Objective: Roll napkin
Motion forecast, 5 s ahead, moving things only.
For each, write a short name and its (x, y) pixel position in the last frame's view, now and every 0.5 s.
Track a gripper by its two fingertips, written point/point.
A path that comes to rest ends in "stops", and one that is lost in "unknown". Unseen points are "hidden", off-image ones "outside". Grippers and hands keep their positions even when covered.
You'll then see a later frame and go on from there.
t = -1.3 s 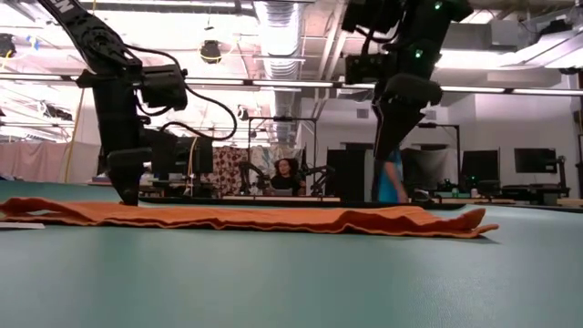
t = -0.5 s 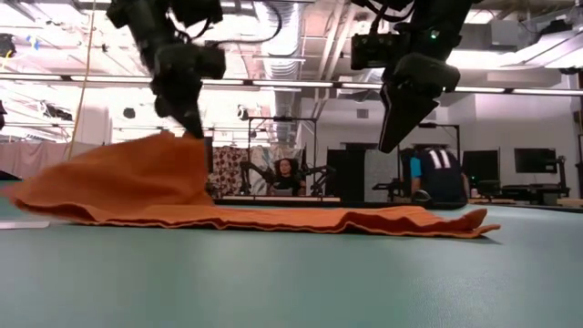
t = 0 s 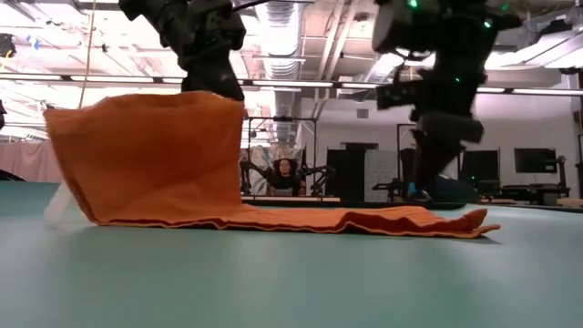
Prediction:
orange cloth napkin: (228, 182) (250, 182) (273, 182) (296, 182) (316, 182) (322, 179) (330, 179) (337, 179) (342, 187) (346, 195) (348, 201)
robot's left gripper: (244, 98)/(244, 98) (271, 71)/(271, 71) (282, 54)/(282, 54) (308, 63)/(308, 63) (330, 40)/(330, 40) (336, 32)/(336, 32) (338, 26)/(338, 26) (353, 54)/(353, 54) (389, 58)/(389, 58) (410, 119)/(410, 119) (412, 131)/(417, 113)
robot's right gripper: (412, 199)/(411, 192) (405, 216)/(406, 209) (400, 225)/(403, 219) (393, 222)/(396, 216) (393, 222)/(396, 216) (393, 222)/(396, 216) (392, 221)/(395, 214) (394, 209)/(397, 202) (417, 179)/(420, 175) (436, 178)/(439, 174) (440, 178)/(442, 175)

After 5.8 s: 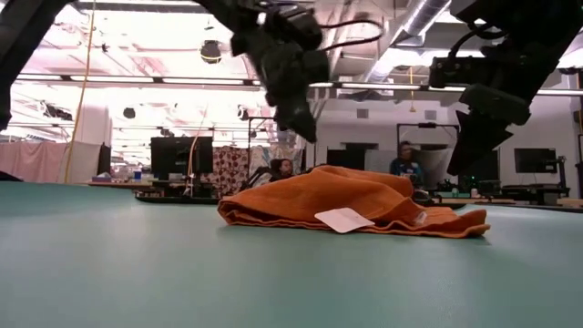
orange cloth napkin: (344, 204) (344, 204) (344, 204) (343, 204) (334, 205) (325, 206) stops
robot's left gripper: (312, 141)/(312, 134) (311, 165)/(315, 165) (305, 188)/(305, 188) (312, 208)/(312, 208) (257, 220)/(257, 220) (238, 222)/(238, 222) (240, 142)/(240, 142) (238, 163)/(239, 161) (243, 192)/(244, 192) (228, 211)/(226, 212) (223, 214)/(223, 214)
robot's right gripper: (442, 180)/(446, 176) (439, 178)/(444, 176) (433, 175)/(440, 173) (431, 173)/(438, 172) (429, 170)/(438, 171) (426, 138)/(432, 148) (339, 208)/(352, 211) (346, 187)/(359, 189) (364, 208)/(377, 208) (366, 210)/(378, 210) (367, 212)/(379, 212)

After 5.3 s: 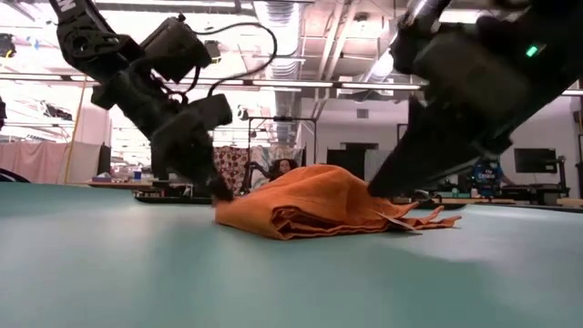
orange cloth napkin: (322, 204) (317, 204) (300, 198) (296, 197) (295, 198) (294, 197) (283, 193) (265, 141) (253, 100) (254, 99) (256, 104)
robot's left gripper: (231, 195)/(231, 195) (228, 181)/(228, 181) (218, 174)/(218, 174) (215, 174)/(215, 174) (215, 174)/(215, 174) (215, 175)/(215, 175) (217, 170)/(217, 170) (221, 65)/(221, 65) outside outside outside
robot's right gripper: (359, 198)/(369, 199) (349, 199)/(363, 202) (342, 202)/(356, 200) (396, 170)/(408, 176) (386, 227)/(400, 226) (366, 228)/(379, 225) (353, 220)/(354, 220) (356, 124)/(357, 124) (358, 23)/(359, 23) (329, 62)/(334, 65) (331, 54)/(337, 56)

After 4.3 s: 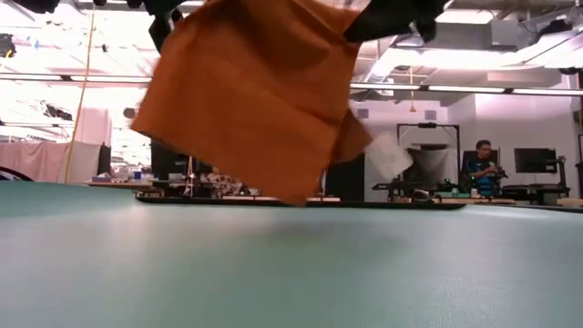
orange cloth napkin: (253, 97) (256, 102) (222, 104) (208, 112) (258, 130) (239, 141) (242, 142) (256, 131) (299, 115) (351, 121) (361, 126)
robot's left gripper: outside outside outside outside (239, 26)/(239, 26) (245, 36)/(245, 36) (246, 29)/(246, 29) (247, 22)/(247, 22) (238, 10)/(238, 10) (216, 4)/(216, 4) (238, 20)/(235, 16)
robot's right gripper: (342, 42)/(342, 42) (323, 68)/(330, 71) (341, 61)/(347, 60) (312, 20)/(320, 27) (265, 28)/(282, 28) (254, 60)/(274, 52) (257, 71)/(276, 63) (273, 78)/(274, 77) outside (345, 52)/(345, 52) (347, 51)/(347, 51)

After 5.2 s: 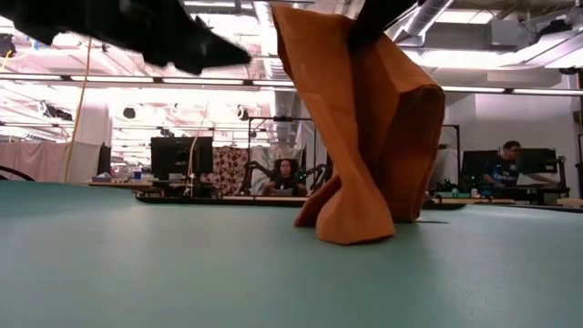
orange cloth napkin: (362, 127) (360, 127) (355, 124) (351, 122) (352, 122) (352, 123) (353, 121) (347, 121) (329, 126) (321, 132) (332, 135)
robot's left gripper: (250, 62)/(247, 59) (263, 50)/(262, 45) (260, 50)/(259, 45) (261, 46)/(260, 41) (285, 63)/(286, 60) (290, 36)/(292, 32) (285, 15)/(288, 10) (274, 17)/(279, 18) outside (261, 9)/(263, 9) (262, 28)/(261, 22)
robot's right gripper: (347, 51)/(347, 51) (344, 52)/(344, 52) (336, 52)/(337, 52) (334, 51)/(334, 51) (333, 49)/(333, 49) (333, 50)/(333, 50) (333, 51)/(333, 51) (336, 45)/(337, 46) (344, 56)/(347, 57) stops

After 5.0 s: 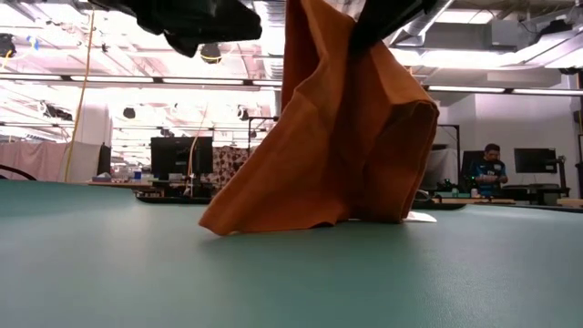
orange cloth napkin: (332, 135) (330, 135) (330, 135) (330, 134) (327, 133) (304, 129) (294, 119) (264, 131) (239, 148) (244, 154) (251, 159)
robot's left gripper: (262, 28)/(261, 22) (279, 30)/(280, 24) (283, 20)/(285, 12) (301, 23)/(304, 16) (297, 22)/(298, 21) outside outside (259, 3)/(259, 3) (261, 34)/(261, 34) (274, 50)/(274, 50) (275, 64)/(275, 64)
robot's right gripper: (347, 54)/(351, 56) (345, 54)/(349, 55) (345, 53)/(349, 55) (347, 53)/(351, 55) (346, 52)/(350, 55) (347, 53)/(351, 55) (350, 52)/(353, 54) (357, 34)/(362, 35) (298, 132)/(307, 129) (333, 242)/(337, 234) (304, 210)/(312, 204)

